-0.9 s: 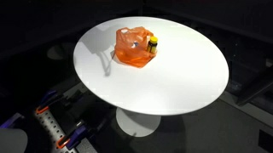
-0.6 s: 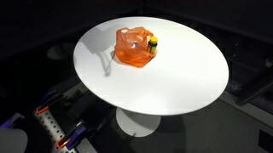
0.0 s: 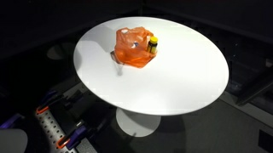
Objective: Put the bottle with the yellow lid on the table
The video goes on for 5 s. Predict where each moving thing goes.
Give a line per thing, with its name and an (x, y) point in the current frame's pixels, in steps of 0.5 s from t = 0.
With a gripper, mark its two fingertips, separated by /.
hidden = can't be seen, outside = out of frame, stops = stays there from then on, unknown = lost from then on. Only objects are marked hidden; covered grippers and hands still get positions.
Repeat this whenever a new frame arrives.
dark bottle with yellow lid: (152, 45) (152, 45) (152, 45) (152, 45) (152, 45) (152, 45) (152, 45) (152, 45) (153, 43) (155, 39) (156, 36)
black robot gripper: outside outside outside outside outside outside outside (148, 36)/(162, 43) (149, 34)/(162, 41) (152, 30)/(163, 36) (154, 26)/(164, 31)

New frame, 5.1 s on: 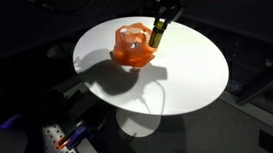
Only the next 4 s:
dark bottle with yellow lid: (157, 35) (170, 49) (182, 62) (180, 71) (180, 78) stops
black robot gripper: (155, 25)/(164, 29) (169, 38)/(178, 44) (181, 51)/(190, 58) (180, 60)/(188, 68) (176, 61)/(186, 71) (162, 39)/(175, 50) (143, 21)/(157, 28) outside outside

